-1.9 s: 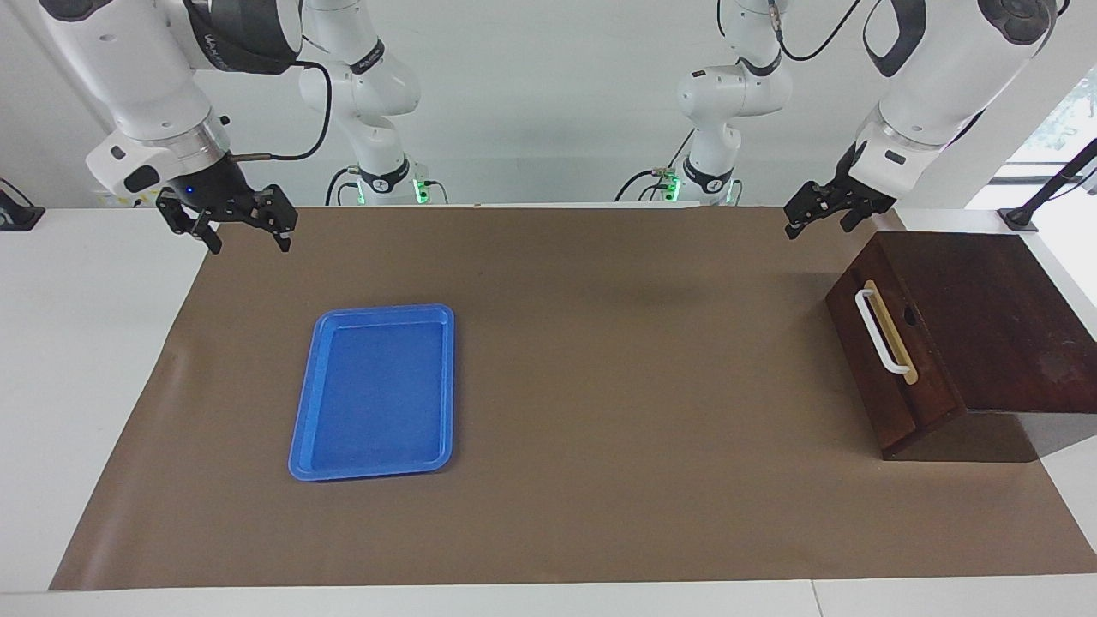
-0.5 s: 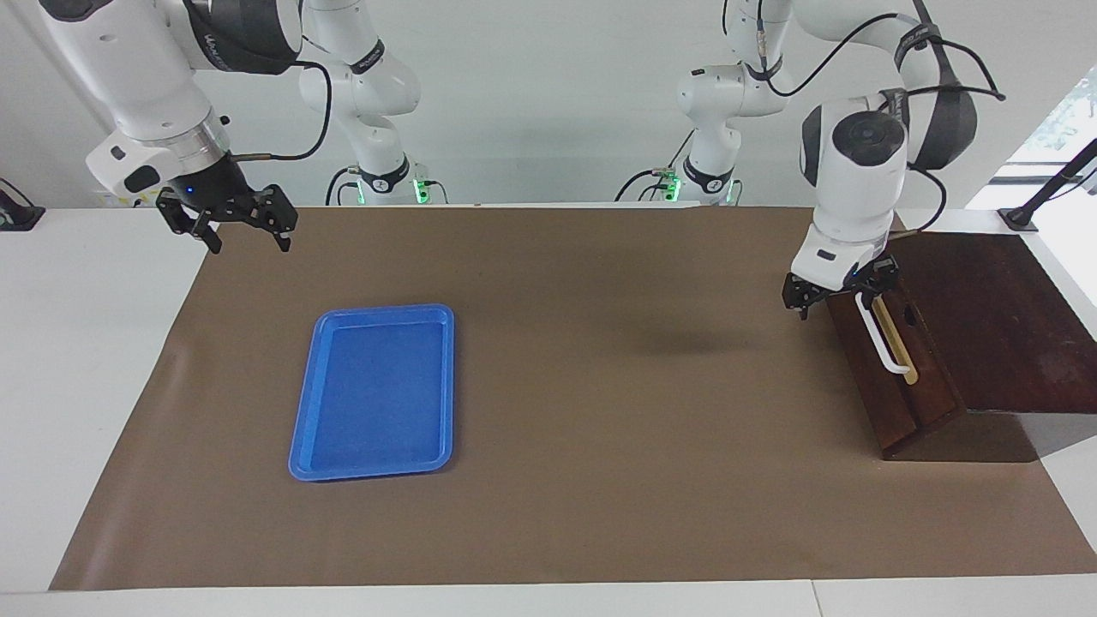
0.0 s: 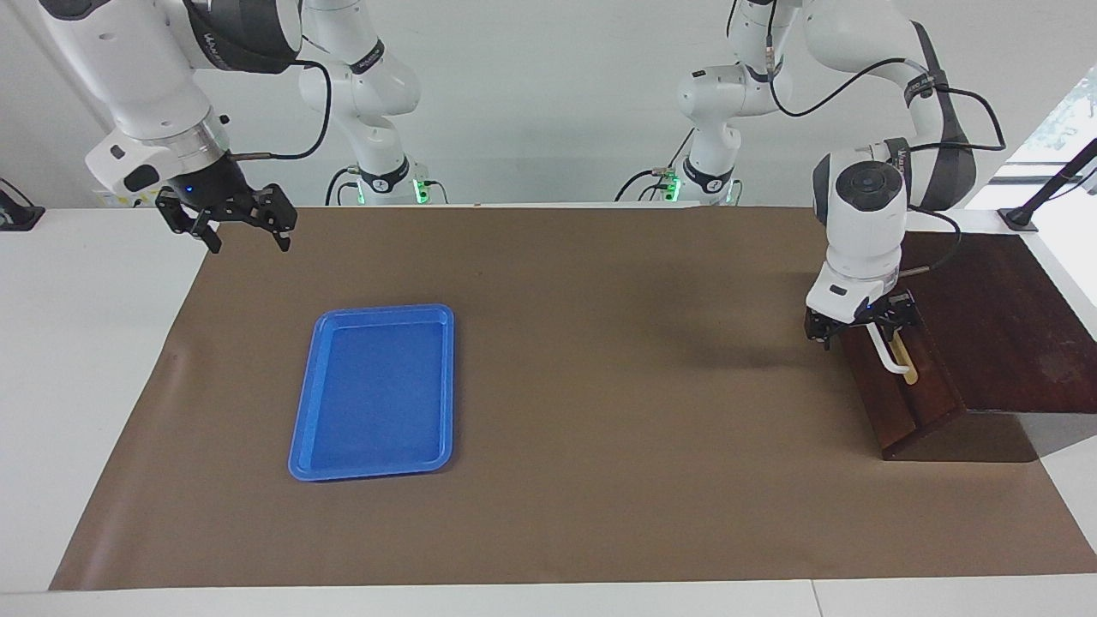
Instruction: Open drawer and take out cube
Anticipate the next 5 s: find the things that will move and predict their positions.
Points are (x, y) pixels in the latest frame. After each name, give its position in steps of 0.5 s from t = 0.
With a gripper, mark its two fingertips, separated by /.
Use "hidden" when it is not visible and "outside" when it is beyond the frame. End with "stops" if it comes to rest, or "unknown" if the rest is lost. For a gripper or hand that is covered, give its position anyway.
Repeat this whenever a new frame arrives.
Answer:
yellow cube: hidden hidden (889, 324) (866, 323) (842, 322) (828, 322) stops
wooden drawer with white handle: (960, 338) (957, 338) (917, 338) (891, 338) (864, 338) (850, 338) stops
robot's left gripper: (831, 346)/(888, 337) (830, 350)/(885, 341) (778, 357)/(831, 349) (744, 356)/(795, 348) (726, 354)/(776, 347) (719, 349)/(770, 340) (766, 321)/(816, 300) (844, 330)/(868, 292) (848, 336)/(856, 295) (844, 343)/(844, 306) (846, 342)/(844, 319)
robot's right gripper: (219, 248)/(283, 247) (218, 248)/(282, 246) (230, 245)/(291, 245) (239, 242)/(301, 241) (240, 242)/(302, 241) (240, 245)/(303, 238) (238, 245)/(300, 239) (243, 243)/(303, 240) (293, 239)/(341, 247) (369, 263)/(399, 282) (453, 281)/(475, 310)

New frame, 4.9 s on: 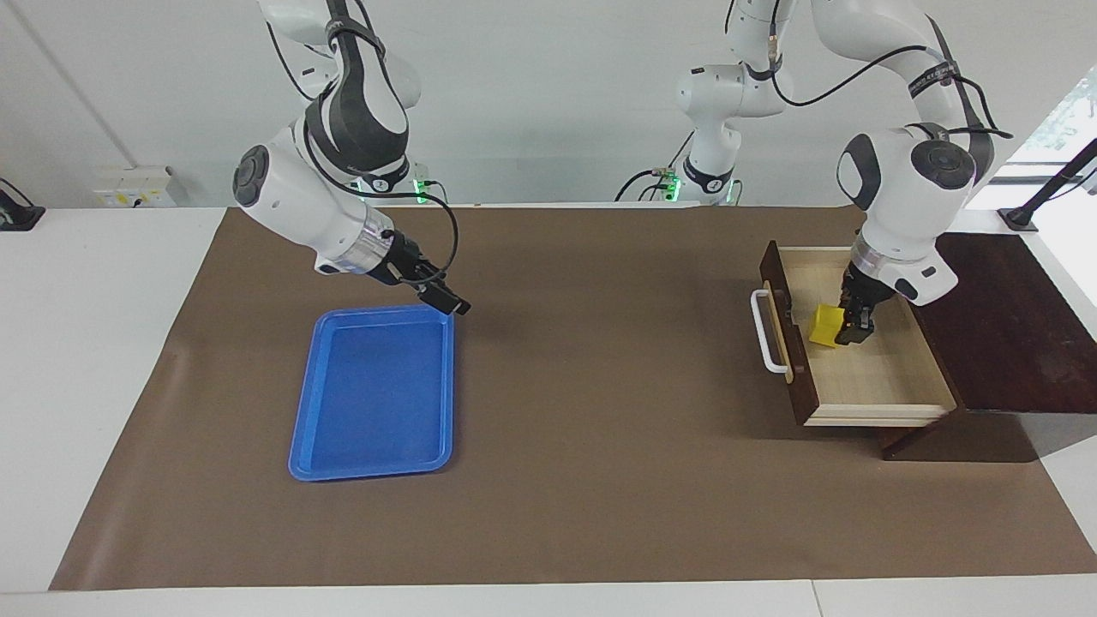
yellow cube: (830, 326) (831, 305) (741, 292) (634, 282) (591, 278) (591, 283) stops
robot's left gripper: (844, 342)/(843, 318) (864, 324)/(861, 299) (772, 311)/(763, 285) (641, 296)/(630, 273) (609, 292)/(597, 270) (609, 296)/(596, 275) stops
robot's right gripper: (444, 280)/(466, 309) (500, 280)/(514, 314) (523, 271)/(535, 307) (554, 286)/(562, 324) (575, 298)/(582, 338) (580, 290)/(592, 328) (590, 279)/(605, 316) (588, 281)/(603, 318) (585, 282)/(601, 318) (590, 288)/(602, 313) (590, 290)/(600, 311)

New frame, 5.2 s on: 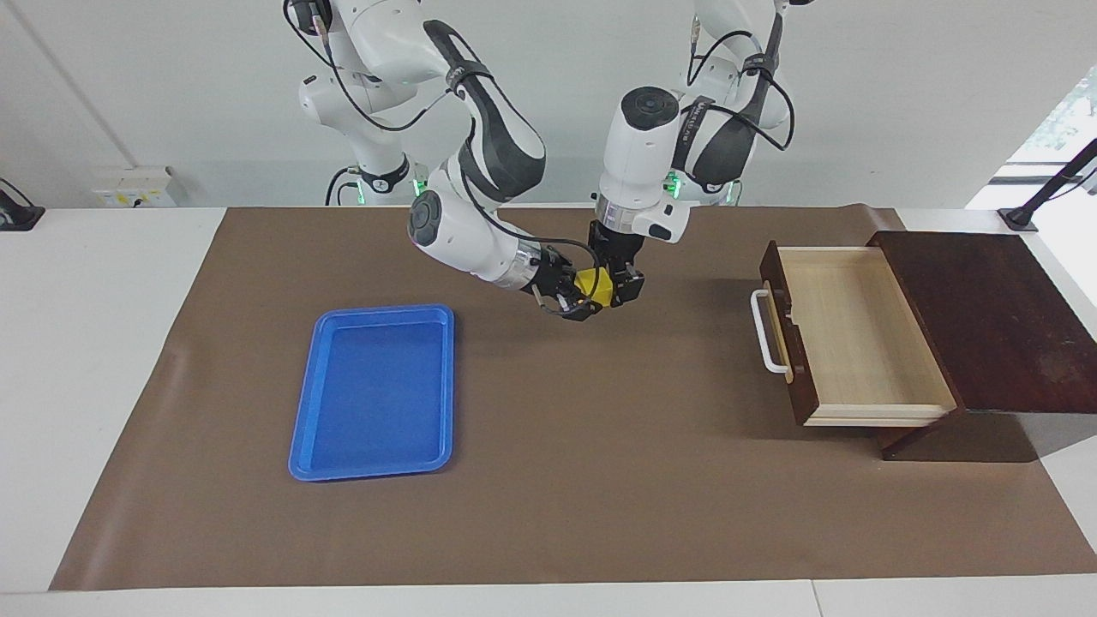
yellow cube: (595, 286) (565, 298) (431, 339) (374, 351) (373, 357) stops
wooden drawer with white handle: (850, 338) (850, 338) (850, 338) (864, 338) (906, 338) (945, 338) (957, 338) stops
robot's left gripper: (616, 306)/(599, 278) (692, 334)/(667, 295) (773, 351)/(754, 309) (801, 353)/(783, 311) (861, 351)/(841, 308) (900, 346)/(880, 304) (913, 344)/(892, 303) (890, 347)/(876, 304) (865, 302)/(881, 264) (824, 257)/(872, 239) (810, 237)/(863, 226)
robot's right gripper: (588, 287)/(598, 309) (564, 297)/(572, 321) (442, 335)/(443, 361) (378, 350)/(377, 373) (380, 355)/(380, 377) (376, 347)/(376, 384) (371, 333)/(374, 372) (324, 291)/(346, 323) (274, 263)/(327, 272) (242, 240)/(305, 234) (253, 235)/(315, 228)

